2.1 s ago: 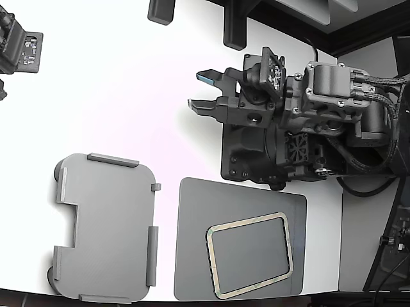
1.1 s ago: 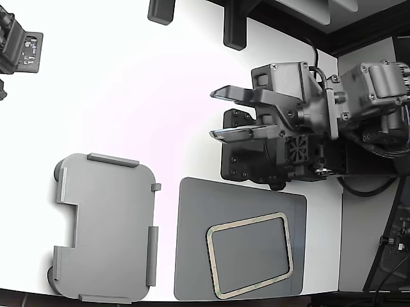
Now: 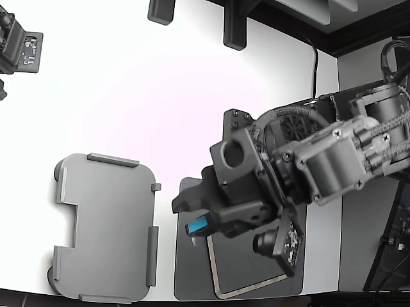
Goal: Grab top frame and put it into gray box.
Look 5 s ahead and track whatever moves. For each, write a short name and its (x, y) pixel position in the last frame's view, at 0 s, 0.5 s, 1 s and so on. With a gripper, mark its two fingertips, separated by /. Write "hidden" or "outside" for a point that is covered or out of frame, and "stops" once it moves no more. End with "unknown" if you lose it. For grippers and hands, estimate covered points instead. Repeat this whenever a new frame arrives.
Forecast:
black two-finger gripper: (188, 231)/(173, 207) (206, 270)/(192, 263) (234, 276)/(222, 281) (256, 276)/(247, 289) (275, 276)/(268, 296) (280, 276)/(273, 296) (279, 277)/(277, 294) (274, 274)/(272, 292) (274, 274)/(272, 291) (270, 273)/(269, 289) (269, 273)/(269, 286)

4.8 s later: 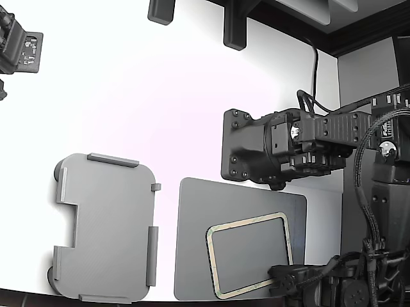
tan-taped rectangular frame: (250, 255) (250, 255) (252, 257) (254, 259) (266, 260) (229, 274) (187, 262) (145, 249) (104, 237) (109, 236) (111, 235)
black two-finger gripper: (268, 272)/(268, 288) (269, 274)/(270, 283) (270, 278)/(271, 285) (272, 282)/(272, 287) (266, 299)/(267, 303) (201, 299)/(199, 303) (180, 268)/(178, 272) (160, 238)/(157, 241) (139, 207)/(136, 210) (144, 210)/(142, 213) (146, 210)/(144, 214)

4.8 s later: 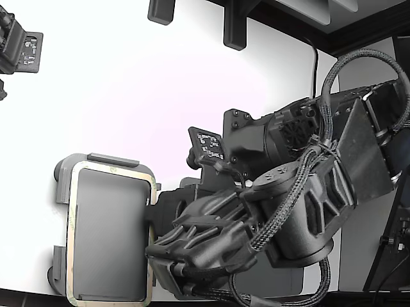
tan-taped rectangular frame: (111, 235) (110, 234) (109, 232) (109, 231) stops
black two-finger gripper: (147, 211)/(145, 214) (146, 209)/(144, 213) (145, 208)/(143, 211) (144, 206)/(142, 210) (143, 205)/(142, 209) (143, 204)/(141, 208) (145, 204)/(140, 210) (145, 199)/(135, 205) (143, 191)/(129, 196) (149, 146)/(131, 155) (174, 75)/(158, 97)

